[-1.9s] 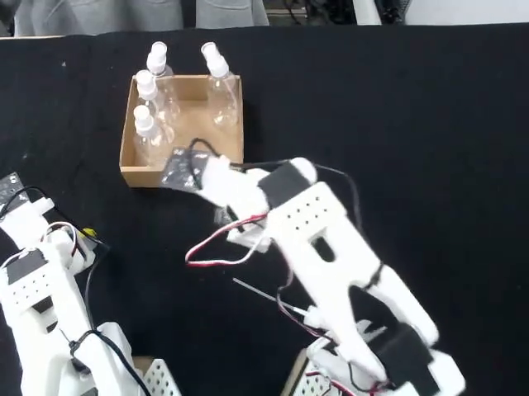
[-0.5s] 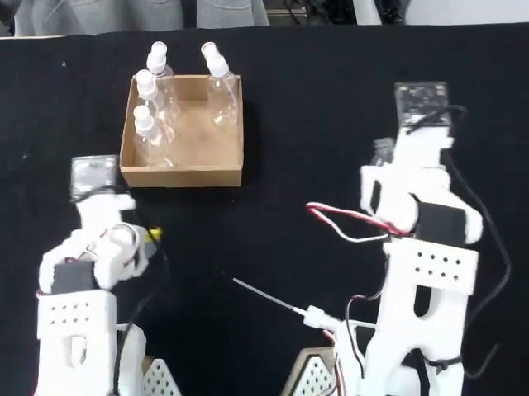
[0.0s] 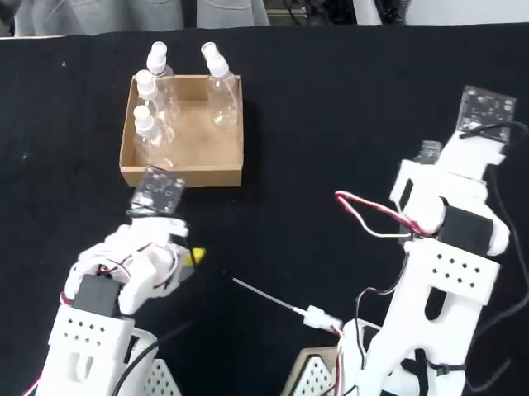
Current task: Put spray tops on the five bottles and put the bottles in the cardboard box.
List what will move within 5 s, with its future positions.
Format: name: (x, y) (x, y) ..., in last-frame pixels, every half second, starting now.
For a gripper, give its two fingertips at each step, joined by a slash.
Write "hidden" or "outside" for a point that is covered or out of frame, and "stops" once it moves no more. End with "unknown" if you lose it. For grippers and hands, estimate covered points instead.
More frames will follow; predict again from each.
clear plastic bottle: (423, 173) (446, 176) (458, 178) (470, 180) stops
white spray top with tube: (303, 312) (303, 312) (303, 312) (303, 312) (303, 312) (303, 312) (304, 310) (302, 306) hidden hidden (260, 286)
left gripper: (189, 246)/(205, 250) (233, 272)/(246, 285) (262, 288)/(270, 307) (292, 304)/(294, 329) (310, 302)/(312, 325) (321, 306)/(322, 331) (326, 308)/(327, 329) (329, 304)/(328, 323) (331, 298)/(330, 315) (324, 287)/(326, 304) (310, 274)/(316, 289)
right gripper: (405, 171)/(439, 177) (430, 169)/(460, 181) (443, 170)/(472, 186) (456, 171)/(484, 190) stops

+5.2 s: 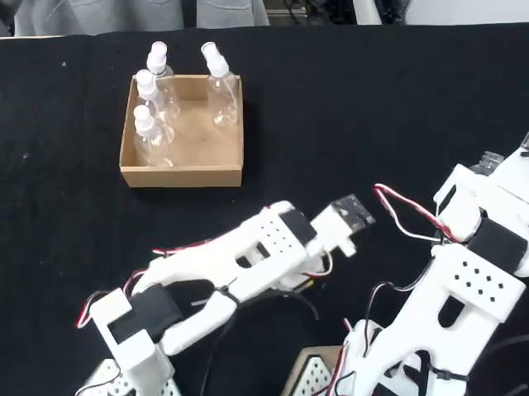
clear plastic bottle: (473, 181) (473, 181) (473, 181) (473, 181) (473, 181) (462, 177) (451, 175) (421, 175) (385, 176) (349, 176) (314, 185)
white spray top with tube: (260, 286) (255, 277) (256, 283) (265, 280) (266, 274) (253, 266) (236, 256) (224, 239) (213, 221) (199, 202) (186, 189)
left gripper: (304, 269)/(312, 283) (293, 259)/(302, 274) (286, 271)/(293, 284) (278, 273)/(287, 286) (276, 268)/(286, 281) (274, 256)/(286, 268) (265, 240)/(279, 250) (245, 221)/(261, 230) (225, 203)/(243, 210) (201, 186)/(223, 189) (179, 174)/(206, 173)
right gripper: (459, 171)/(486, 191) (459, 171)/(486, 191) (459, 171)/(486, 191) (459, 171)/(486, 191) (459, 171)/(486, 191) (447, 168)/(477, 185) (435, 167)/(467, 181) (401, 169)/(438, 177) (362, 171)/(404, 171) (322, 173)/(366, 167) (287, 185)/(331, 171)

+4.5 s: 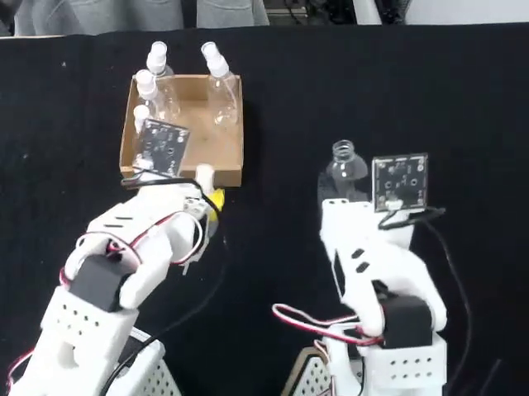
clear plastic bottle: (349, 176) (314, 185) (284, 197) (262, 212) (239, 227) (229, 232) (222, 235) (215, 238) (215, 234) stops
white spray top with tube: (199, 202) (186, 189) (170, 181) (151, 179) (133, 177) (137, 180) (148, 185) (158, 189) (165, 192) (173, 198) (184, 208)
left gripper: (201, 186)/(223, 189) (179, 174)/(206, 173) (157, 168)/(189, 163) (135, 172)/(171, 162) (113, 175)/(152, 160) (117, 176)/(156, 162) (127, 177)/(164, 165) (137, 178)/(173, 168) (144, 178)/(178, 171) (152, 180)/(187, 176) (159, 182)/(199, 184)
right gripper: (322, 173)/(366, 167) (287, 185)/(331, 171) (257, 199)/(300, 179) (234, 217)/(274, 192) (211, 234)/(248, 205) (201, 240)/(236, 208) (193, 242)/(228, 209) (186, 245)/(220, 210) (184, 242)/(217, 206) (182, 239)/(214, 202) (182, 238)/(214, 202)

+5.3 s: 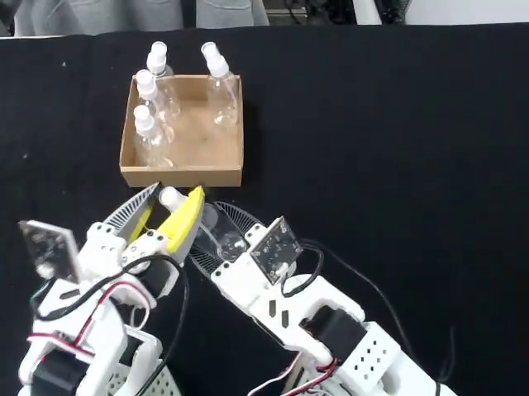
clear plastic bottle: (216, 231) (221, 226) (215, 220) (213, 219) (212, 216) (205, 212) (212, 211) (218, 208) (223, 206) (228, 203) (229, 204)
white spray top with tube: (187, 211) (197, 210) (193, 200) (194, 198) (201, 201) (213, 215) (221, 215) (226, 211) (231, 208) (236, 205) (237, 205)
left gripper: (160, 181)/(201, 185) (135, 174)/(177, 172) (112, 170)/(155, 161) (122, 166)/(163, 158) (147, 169)/(187, 169) (164, 173)/(204, 179) (156, 171)/(197, 175) (143, 181)/(182, 181) (130, 195)/(166, 191) (117, 208)/(151, 201) (118, 217)/(150, 211)
right gripper: (182, 238)/(214, 202) (187, 230)/(221, 197) (183, 223)/(218, 190) (183, 221)/(217, 188) (187, 221)/(218, 188) (188, 223)/(218, 189) (192, 222)/(226, 190) (197, 218)/(233, 188) (202, 214)/(239, 186) (207, 210)/(244, 184) (208, 209)/(246, 184)

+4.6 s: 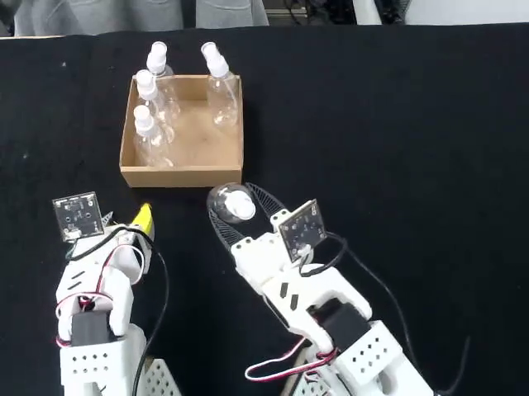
clear plastic bottle: (229, 203) (229, 204) (230, 205) (230, 205) (229, 196) (224, 172) (212, 146) (215, 132) (217, 132) (214, 138) (215, 141)
white spray top with tube: (237, 205) (237, 205) (237, 206) (237, 206) (240, 199) (232, 174) (214, 139) (214, 118) (214, 114) (210, 120) (211, 123)
left gripper: (114, 211)/(148, 203) (119, 219)/(150, 213) (125, 226)/(152, 223) (130, 233)/(154, 233) (133, 247)/(148, 247) (127, 252)/(137, 252) stops
right gripper: (208, 209)/(246, 183) (208, 209)/(246, 184) (208, 210)/(246, 184) (208, 210)/(246, 185) (208, 201)/(247, 175) (200, 179)/(241, 151) (187, 149)/(228, 128) (191, 131)/(231, 118) (194, 130)/(232, 120) (192, 136)/(230, 125) (193, 138)/(231, 128)

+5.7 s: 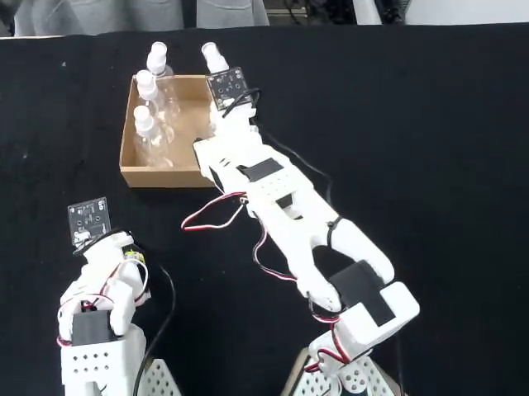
right gripper: (197, 139)/(236, 130) (200, 146)/(240, 133) (202, 150)/(242, 136) (206, 153)/(244, 139) (212, 154)/(246, 141) (218, 152)/(249, 139) (241, 137)/(265, 128) (286, 116)/(303, 113) (313, 131)/(326, 130) (317, 160)/(329, 159) (316, 174)/(326, 174)

